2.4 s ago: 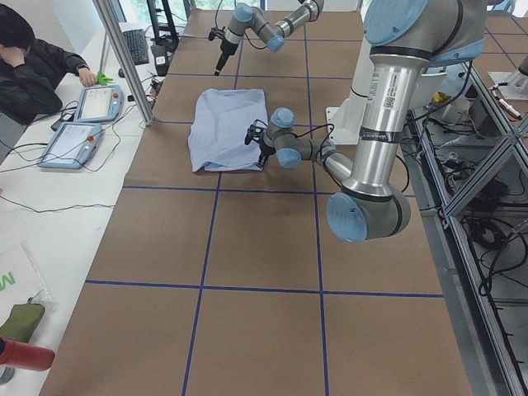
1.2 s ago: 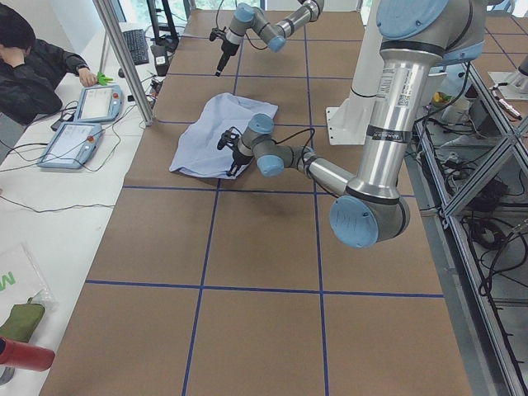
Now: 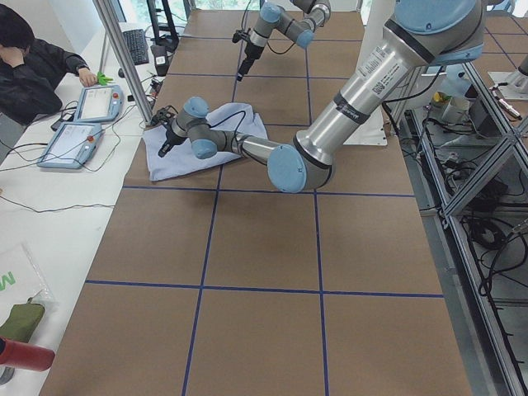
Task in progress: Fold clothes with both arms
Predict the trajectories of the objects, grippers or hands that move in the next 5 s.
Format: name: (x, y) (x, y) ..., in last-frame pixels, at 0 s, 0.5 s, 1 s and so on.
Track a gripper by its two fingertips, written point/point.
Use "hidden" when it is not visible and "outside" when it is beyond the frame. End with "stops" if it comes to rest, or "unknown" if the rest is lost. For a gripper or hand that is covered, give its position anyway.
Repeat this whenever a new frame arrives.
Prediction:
robot's left gripper: (161, 156)/(165, 151) (167, 157)/(178, 144) (168, 155)/(180, 141) (168, 154)/(180, 140) (169, 154)/(180, 141) (169, 155)/(181, 141) (171, 153)/(183, 139) (212, 146)/(222, 129) (258, 152)/(261, 134) (270, 149)/(269, 134) (271, 145)/(269, 135)
robot's right gripper: (238, 81)/(244, 74) (251, 95)/(260, 89) (249, 106)/(260, 100) (245, 115)/(256, 110) (247, 118)/(257, 113) (250, 118)/(254, 117) (252, 117)/(252, 117) (253, 112)/(253, 112) (254, 108)/(254, 108) stops

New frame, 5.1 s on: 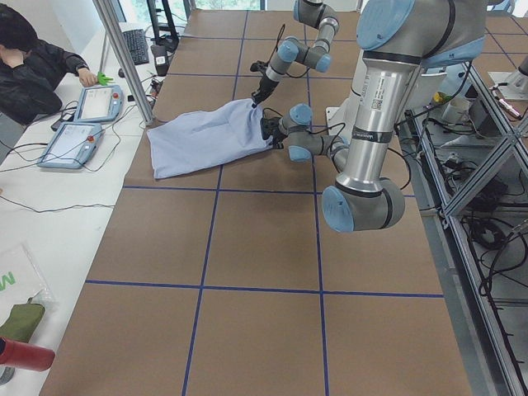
light blue cloth: (210, 139) (210, 139) (210, 139) (211, 139) (214, 137) (223, 134) (246, 125) (251, 123) (246, 126) (240, 129) (236, 130)
robot's left gripper: (270, 145)/(269, 135) (270, 145)/(269, 133) (269, 146)/(268, 132) (269, 147)/(268, 134) (269, 138)/(269, 137) (274, 124)/(274, 123) (290, 102)/(290, 102) (293, 96)/(293, 96) (269, 107)/(269, 107) (239, 114)/(239, 114) (220, 123)/(220, 122)
robot's right gripper: (253, 108)/(254, 108) (253, 108)/(254, 108) (253, 107)/(254, 107) (254, 106)/(254, 106) (254, 106)/(254, 106) (263, 97)/(263, 97) (291, 76)/(292, 76) (291, 74)/(291, 74) (267, 89)/(267, 89) (246, 99)/(247, 99) (237, 105)/(237, 105)

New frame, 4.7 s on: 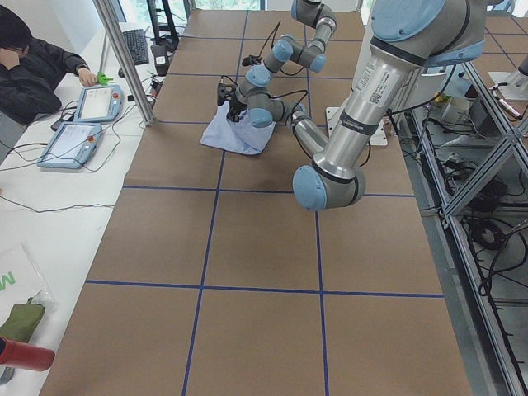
robot's left gripper: (229, 117)/(229, 117) (217, 124)/(217, 123) (207, 124)/(208, 122) (200, 128)/(205, 115) (202, 130)/(213, 116) (195, 143)/(212, 133) (208, 200)/(226, 183) (224, 235)/(236, 212) (240, 253)/(249, 226) (258, 271)/(263, 242) (259, 271)/(264, 242)
robot's right gripper: (242, 101)/(242, 101) (234, 107)/(235, 107) (227, 103)/(229, 102) (214, 88)/(222, 81) (218, 55)/(223, 46) (231, 9)/outside outside (266, 4)/outside (267, 10)/(265, 3) (275, 10)/(273, 2) (277, 11)/(276, 3)

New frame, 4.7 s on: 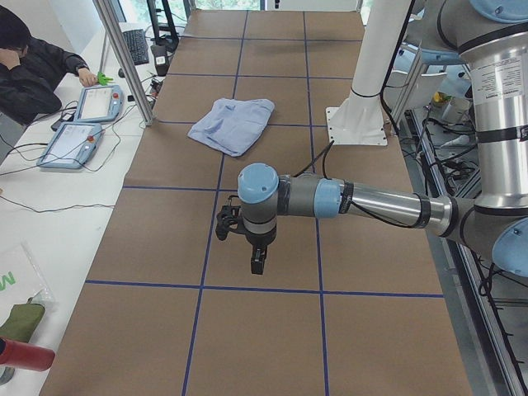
robot's left gripper: (259, 271)/(265, 242) (259, 271)/(264, 243) (262, 277)/(266, 249) stops

